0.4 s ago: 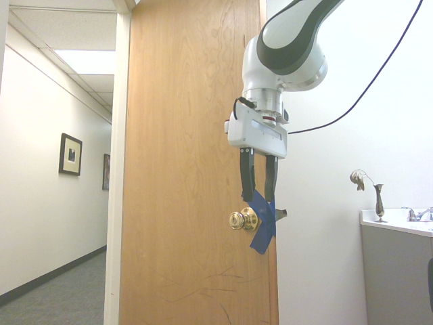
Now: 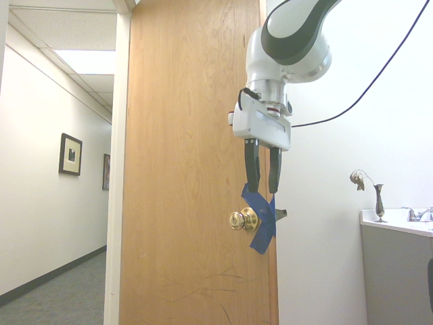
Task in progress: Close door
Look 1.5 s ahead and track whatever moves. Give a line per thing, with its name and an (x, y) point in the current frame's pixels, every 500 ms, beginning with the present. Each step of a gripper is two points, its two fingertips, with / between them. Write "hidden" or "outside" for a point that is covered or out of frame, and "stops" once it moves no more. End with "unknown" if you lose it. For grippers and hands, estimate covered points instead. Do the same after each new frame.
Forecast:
wooden door with brass knob: (199, 164) (199, 164) (195, 165) (190, 165)
robot gripper: (253, 192)/(273, 193) (280, 146)/(300, 152) (269, 155)/(291, 160) (258, 165)/(281, 169)

